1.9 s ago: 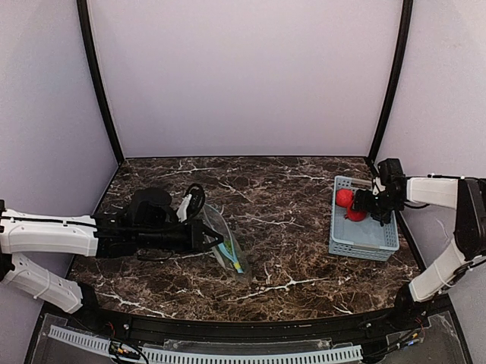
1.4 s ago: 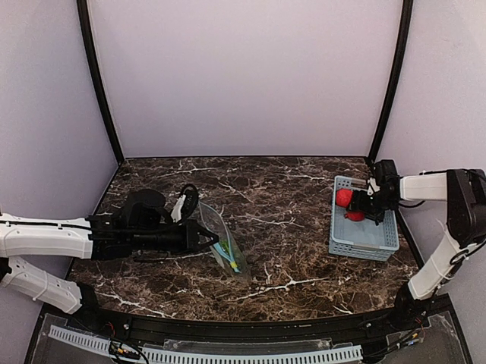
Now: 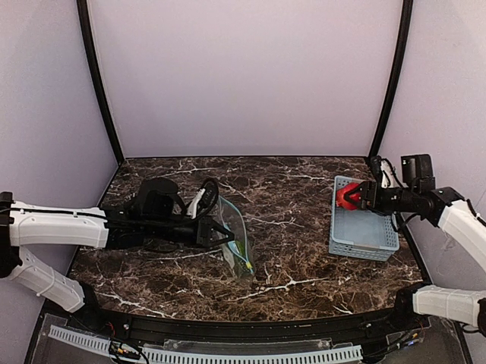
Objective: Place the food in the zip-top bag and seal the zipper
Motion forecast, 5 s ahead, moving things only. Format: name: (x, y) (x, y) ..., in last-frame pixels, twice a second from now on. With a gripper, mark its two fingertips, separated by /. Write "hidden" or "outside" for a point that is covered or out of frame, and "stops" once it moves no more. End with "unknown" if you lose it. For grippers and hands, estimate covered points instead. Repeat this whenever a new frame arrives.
red pomegranate: (352, 196) (304, 205) (264, 208) (238, 214) (239, 219) (240, 225) (241, 230) (235, 227) (229, 227) stops
left gripper: (234, 236)/(234, 238) (241, 234)/(241, 237) (242, 235)/(242, 237) (240, 235)/(240, 237) (235, 236)/(235, 238) (231, 237)/(231, 239) (226, 237)/(226, 240) stops
right gripper: (344, 196)/(352, 191) (299, 208)/(306, 201) (257, 212)/(263, 205) (230, 218)/(235, 211) (231, 224)/(234, 216) (233, 231)/(234, 221) (235, 237)/(233, 226) (231, 235)/(228, 222) (232, 222)/(229, 215) (242, 227)/(240, 222) (242, 239)/(240, 235)

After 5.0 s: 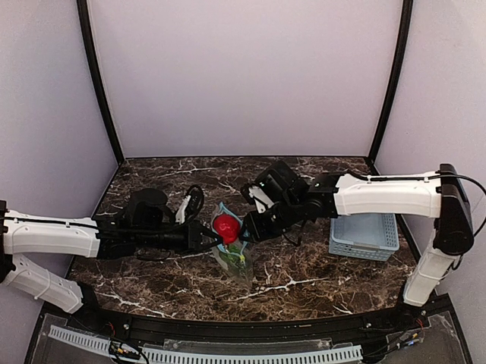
clear zip-top bag with blue zipper: (232, 245) (229, 243) (227, 240) (223, 244) (225, 245) (226, 245) (228, 246) (225, 245) (223, 245) stops
red pomegranate: (226, 227) (223, 229) (224, 226) (214, 228) (216, 230) (219, 232) (222, 234) (220, 235) (219, 236) (217, 237) (215, 238)
left gripper: (223, 239)/(223, 241) (215, 237)/(215, 240) (214, 235)/(214, 237) (214, 237)/(214, 240) (214, 237)/(214, 239) (213, 237)/(213, 239) (213, 237)/(213, 239) (211, 237)/(211, 240) stops
right gripper: (242, 240)/(240, 236) (241, 229)/(239, 227) (238, 227)/(236, 225) (232, 233)/(227, 227) (227, 235)/(222, 230) (222, 237)/(218, 233) (216, 240)/(213, 237) (227, 231)/(223, 226) (240, 221)/(233, 215) (253, 211)/(244, 203) (329, 203)/(323, 197)

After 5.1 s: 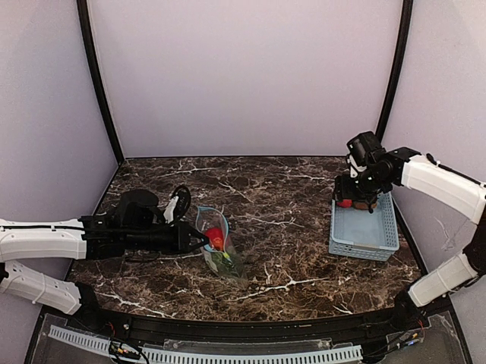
clear zip-top bag with blue zipper: (220, 246) (217, 243) (216, 243) (214, 245) (213, 242) (210, 241) stops
red pomegranate: (214, 238) (212, 238) (210, 238) (209, 239) (210, 236) (203, 236) stops
brown potato: (364, 201) (364, 201) (364, 201) (363, 204) (363, 205) (365, 204) (358, 199) (328, 191) (251, 208) (203, 209) (203, 232)
left gripper: (209, 240)/(209, 242) (207, 238)/(207, 240) (205, 236)/(205, 238) (206, 237)/(206, 239) (204, 235)/(204, 237) (201, 234)/(201, 236) (200, 234)/(200, 236) stops
right gripper: (339, 202)/(333, 196) (356, 197)/(372, 200) (354, 194)/(371, 197) (353, 192)/(366, 196) (357, 199)/(371, 202) (356, 201)/(372, 205) (350, 198)/(365, 199) (318, 193)/(329, 188) (241, 212)/(249, 204) (195, 217)/(201, 207) (198, 237)/(194, 227)

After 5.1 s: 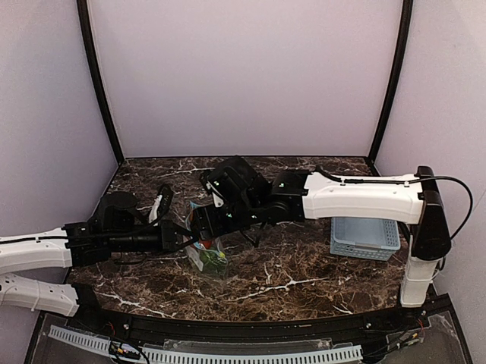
clear zip-top bag with blue zipper: (207, 243) (207, 243) (204, 245) (205, 246) (207, 246) (207, 248) (206, 252) (202, 262) (201, 262) stops
red pomegranate: (201, 237) (200, 237) (197, 237) (198, 237) (200, 237) (200, 237) (200, 240) (200, 247) (199, 248) stops
brown potato: (204, 235) (207, 240) (204, 241) (207, 243) (208, 245) (208, 246) (207, 249) (203, 259) (201, 258) stops
right gripper: (199, 240)/(194, 230) (207, 236)/(195, 224) (215, 234)/(204, 221) (221, 225)/(211, 215) (216, 214)/(207, 207) (207, 224)/(201, 219) (204, 242)/(199, 238) (209, 258)/(204, 253) (215, 262)/(208, 255) (231, 253)/(225, 245) (224, 252)/(219, 247)

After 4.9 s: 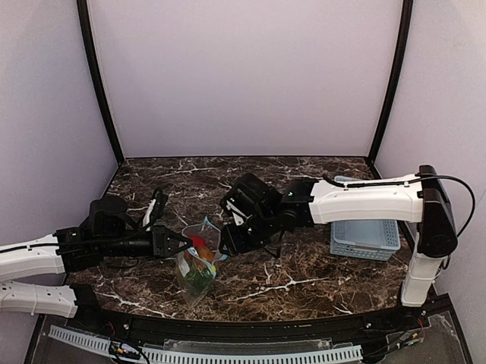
clear zip-top bag with blue zipper: (200, 259) (203, 251) (209, 245) (203, 251) (194, 254) (188, 255) (187, 255) (190, 254) (190, 254) (186, 253) (182, 253)
red pomegranate: (196, 246) (205, 236) (210, 228) (197, 242) (186, 246) (180, 248) (177, 251) (181, 248) (180, 249) (176, 247) (171, 246)
brown potato: (201, 256) (209, 252) (217, 245) (207, 250) (197, 252) (192, 254) (189, 253) (191, 252) (190, 252) (186, 250) (183, 249)
left gripper: (192, 242)/(192, 244) (189, 243)/(189, 245) (188, 244)/(188, 247) (187, 246)/(187, 249) (182, 247)/(182, 249) (181, 249)/(181, 252) (181, 250)/(181, 252) (179, 245)/(179, 247) (178, 245)/(178, 247) (175, 244)/(175, 246) (170, 242)/(170, 244)
right gripper: (225, 254)/(219, 249) (221, 238)/(219, 235) (224, 226)/(221, 221) (240, 222)/(232, 213) (283, 205)/(275, 195) (327, 194)/(321, 187) (351, 191)/(343, 184) (348, 195)/(339, 189) (354, 196)/(347, 191) (352, 197)/(343, 192) (350, 199)/(339, 193)

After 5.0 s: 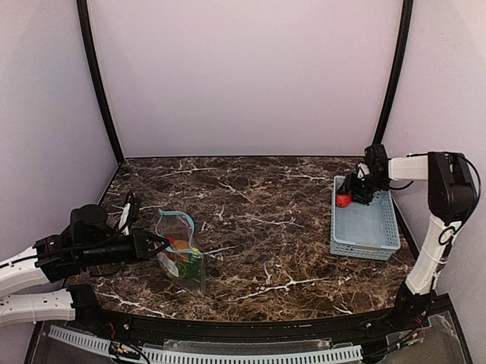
clear zip-top bag with blue zipper: (181, 253) (181, 254) (184, 253) (194, 250) (196, 251) (193, 253) (190, 257) (190, 260) (202, 259) (241, 253) (273, 248)
red pomegranate: (171, 246) (169, 249) (172, 248) (185, 245) (189, 243) (187, 246) (178, 251) (174, 253) hidden hidden hidden
brown potato: (182, 249) (183, 251) (187, 252) (198, 253) (199, 252) (197, 253) (193, 256) (191, 261) (206, 256) (246, 246) (278, 240)
small red fruit: (344, 198) (356, 187) (359, 181) (336, 189) (252, 208) (216, 224) (188, 235) (186, 239) (200, 233) (238, 224) (268, 217)
left gripper: (170, 242)/(170, 244) (175, 244)/(175, 246) (182, 245)/(182, 247) (193, 245)/(193, 247) (191, 242)/(191, 245) (188, 244)/(188, 247) (186, 247)/(186, 249) (183, 248)/(183, 250) (196, 245)/(196, 247) (234, 238)/(234, 240) (264, 232)/(264, 234)
right gripper: (349, 199)/(339, 193) (355, 185)/(357, 187) (353, 177)/(362, 181) (331, 185)/(340, 183) (247, 206)/(255, 200) (210, 223)/(217, 216) (181, 235)/(187, 228) (178, 240)/(185, 231) (190, 236)/(198, 227) (228, 226)/(235, 218) (257, 219)/(264, 212)

